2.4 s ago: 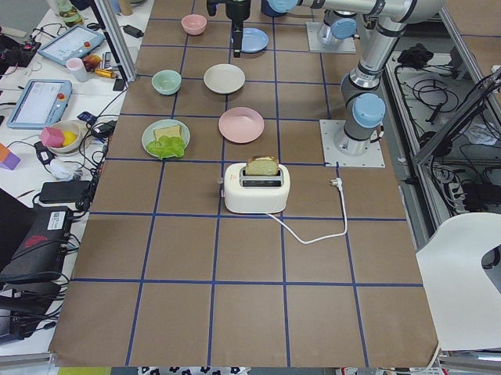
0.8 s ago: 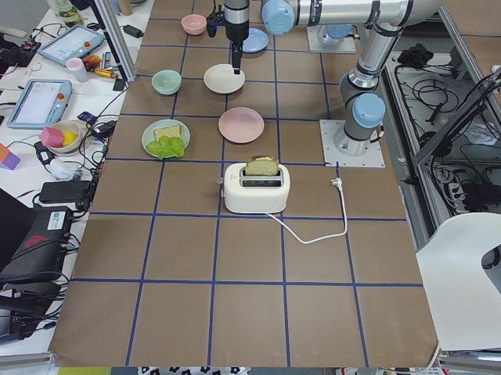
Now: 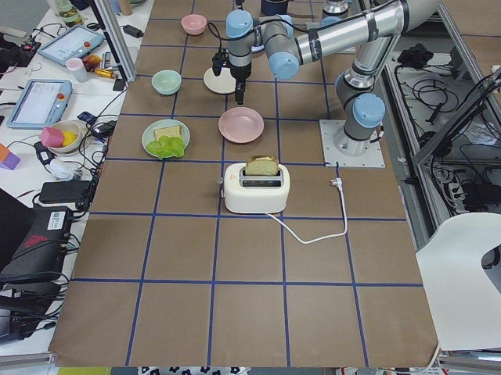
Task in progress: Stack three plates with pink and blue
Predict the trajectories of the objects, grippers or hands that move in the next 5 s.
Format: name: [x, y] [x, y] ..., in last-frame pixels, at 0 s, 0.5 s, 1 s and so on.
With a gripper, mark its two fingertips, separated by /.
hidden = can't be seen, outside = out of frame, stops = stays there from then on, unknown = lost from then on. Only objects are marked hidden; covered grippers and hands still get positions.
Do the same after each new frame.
pink plate: [241, 125] [241, 125] [241, 125] [241, 125] [241, 125] [241, 125] [240, 126] [239, 126] [231, 115] [223, 104] [219, 92]
left gripper: [239, 13]/[239, 11] [243, 17]/[243, 14] [247, 20]/[247, 18] [249, 24]/[249, 22] [250, 28]/[250, 26] stops
right gripper: [240, 105]/[240, 102] [240, 102]/[240, 98] [241, 98]/[241, 95] [242, 101]/[242, 98] [243, 106]/[243, 103] [245, 111]/[245, 109] [243, 112]/[243, 110] [239, 111]/[239, 110] [233, 100]/[233, 98] [227, 89]/[227, 87] [223, 76]/[223, 75]

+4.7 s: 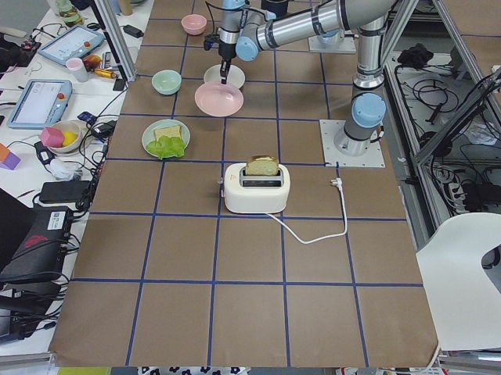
pink plate: [219, 99] [219, 85] [218, 72] [220, 69] [222, 71] [225, 73] stops
blue plate: [249, 39] [247, 38] [245, 37] [244, 35] [243, 33] [242, 31] [241, 30] [241, 29] stops
left gripper: [250, 30]/[250, 28] [249, 28]/[249, 27] [248, 26]/[248, 25] [247, 24]/[247, 23] [247, 23]/[247, 21] [246, 21]/[246, 20] [245, 20]/[245, 18] stops
right gripper: [224, 84]/[224, 82] [223, 70]/[223, 69] [222, 58]/[222, 56] [224, 56]/[224, 54] [226, 58]/[226, 57] [229, 61]/[229, 59] [230, 63]/[230, 61] [228, 63]/[228, 61] [227, 63]/[227, 61] [227, 63]/[227, 60] [226, 56]/[226, 53]

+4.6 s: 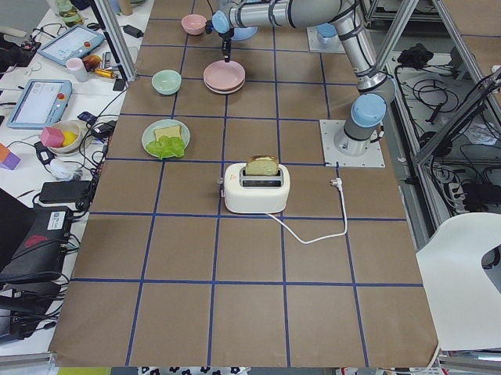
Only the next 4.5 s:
blue plate: [239, 28] [237, 32] [235, 35] [233, 39] [229, 48] [227, 58] [225, 68] [225, 70] [225, 72] [225, 75]
left gripper: [243, 18]/[243, 16] [241, 21]/[241, 19] [240, 24]/[240, 22] [238, 26]/[238, 25] [235, 35]/[235, 34] [234, 45]/[234, 43] [233, 54]/[233, 52] [231, 52]/[231, 51] [224, 43]/[224, 41] [218, 33]/[218, 31]
right gripper: [227, 63]/[227, 60] [225, 55]/[225, 52] [223, 46]/[223, 43] [222, 38]/[222, 35] [222, 36]/[222, 33] [228, 39]/[228, 36] [237, 43]/[237, 40] [247, 51]/[247, 47] [251, 55]/[251, 52] [255, 59]/[255, 56]

